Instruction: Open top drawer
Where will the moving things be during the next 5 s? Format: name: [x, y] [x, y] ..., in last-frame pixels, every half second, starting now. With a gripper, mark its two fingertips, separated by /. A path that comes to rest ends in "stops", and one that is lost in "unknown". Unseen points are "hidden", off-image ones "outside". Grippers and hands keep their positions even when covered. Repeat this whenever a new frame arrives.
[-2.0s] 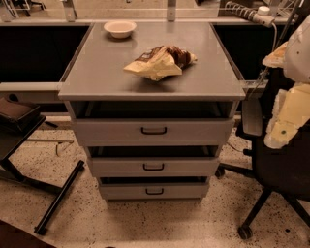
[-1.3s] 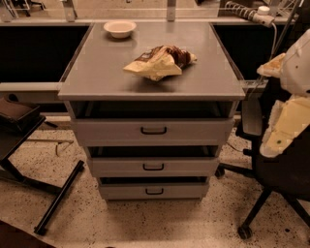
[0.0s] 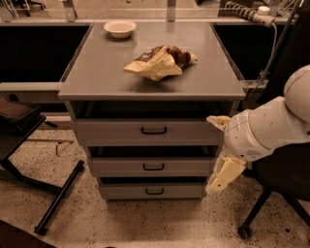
white robot gripper with yellow fingers: [207, 119]/[209, 191] [198, 122]/[196, 188] [191, 120]/[184, 178] [189, 118]/[182, 176] [186, 116]/[176, 170] [178, 113]/[169, 165] [170, 111]/[162, 161] [167, 113]/[161, 165] [167, 114]/[161, 167] [167, 117]/[163, 171] [167, 120]/[165, 174]

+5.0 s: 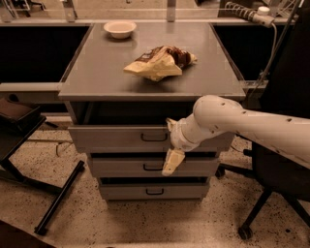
gray top drawer with black handle: [154, 128] [153, 130] [153, 130] [153, 130] [153, 130] [153, 130] [153, 130] [153, 132] [154, 136] [153, 142] [154, 142]
white robot gripper with yellow fingers: [167, 120]/[165, 174] [168, 124]/[168, 180] [168, 126]/[169, 184] [164, 120]/[164, 175] [161, 113]/[160, 166] [159, 111]/[157, 162] [160, 119]/[159, 167] [165, 125]/[164, 176] [168, 135]/[169, 185] [168, 145]/[170, 196] [169, 145]/[170, 197]

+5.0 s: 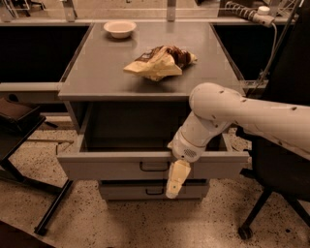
gray top drawer with black handle: [154, 142] [154, 146] [154, 150] [154, 159] [154, 159] [154, 163] [154, 168] [154, 168] [155, 164] [154, 161] [154, 160]
white robot gripper with yellow fingers: [169, 145]/[170, 197] [170, 153]/[171, 204] [174, 164]/[173, 218] [178, 178]/[176, 232] [179, 182]/[177, 236] [187, 194]/[185, 245] [210, 212]/[222, 246] [201, 209]/[211, 246] [187, 207]/[195, 246] [193, 195]/[198, 246] [204, 173]/[206, 240]

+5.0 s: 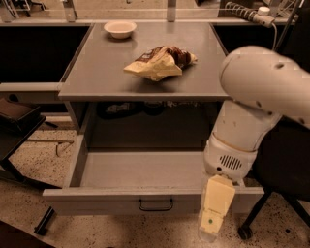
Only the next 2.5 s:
gray top drawer with black handle: [154, 160] [154, 160] [154, 160] [154, 161] [155, 164] [155, 169]
white robot gripper with yellow fingers: [204, 173]/[206, 240] [203, 168]/[204, 228] [193, 172]/[195, 226] [180, 181]/[184, 230] [179, 189]/[184, 237] [184, 194]/[189, 245]

